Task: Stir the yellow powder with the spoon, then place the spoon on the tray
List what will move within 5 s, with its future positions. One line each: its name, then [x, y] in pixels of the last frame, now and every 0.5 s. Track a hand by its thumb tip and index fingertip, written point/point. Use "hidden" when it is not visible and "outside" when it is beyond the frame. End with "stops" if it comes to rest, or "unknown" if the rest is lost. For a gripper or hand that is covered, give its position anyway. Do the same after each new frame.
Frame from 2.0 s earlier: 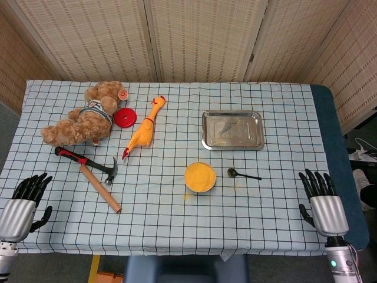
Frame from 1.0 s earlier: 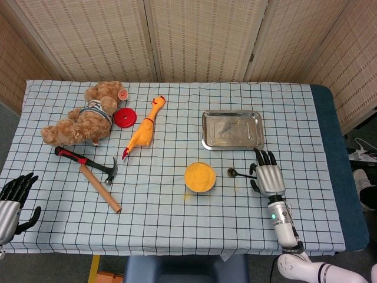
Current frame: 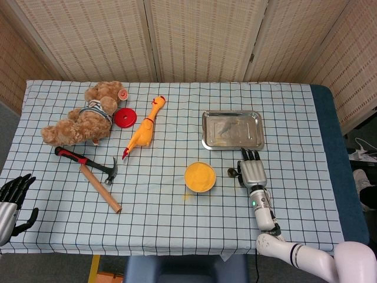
black spoon: [243, 175] [243, 175] [227, 169] [210, 169] [206, 174] stops
right robot hand: [240, 176]/[239, 172] [240, 176]/[240, 172] [223, 170]/[223, 166] [207, 170]/[206, 166] [204, 175]/[202, 170] [210, 176]/[207, 168] [216, 177]/[213, 167] [226, 176]/[224, 169] [226, 176]/[225, 171] [225, 176]/[224, 172] [223, 173]/[222, 169]

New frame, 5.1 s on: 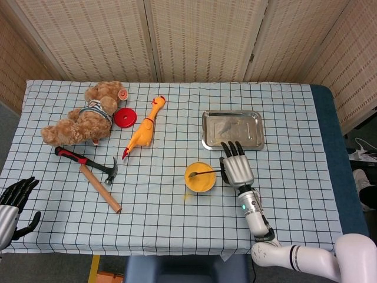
black spoon: [205, 173] [204, 166] [206, 170] [208, 169] [206, 170] [209, 174] [211, 176] [211, 176] [208, 172] [215, 183] [213, 177]
right robot hand: [223, 172]/[222, 169] [221, 166]/[220, 162] [222, 170]/[220, 166] [225, 168]/[223, 165] [223, 170]/[220, 166] [227, 173]/[225, 169] [228, 174]/[227, 170] [228, 174]/[226, 170] [225, 170]/[224, 166] [232, 181]/[231, 177] [229, 175]/[227, 171]

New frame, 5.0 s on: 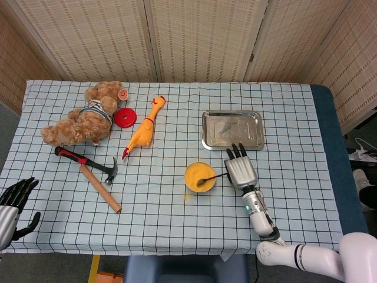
black spoon: [213, 177] [209, 172] [207, 170] [209, 177] [213, 171] [212, 170] [214, 175] [213, 166] [223, 148] [228, 139] [226, 140]
right robot hand: [229, 175]/[227, 171] [226, 170]/[225, 167] [223, 169]/[223, 165] [225, 175]/[223, 171] [229, 168]/[227, 164] [225, 167]/[224, 164] [227, 172]/[225, 168] [229, 163]/[227, 160] [239, 148]/[238, 144] [241, 141]/[240, 132] [242, 149]/[240, 120]

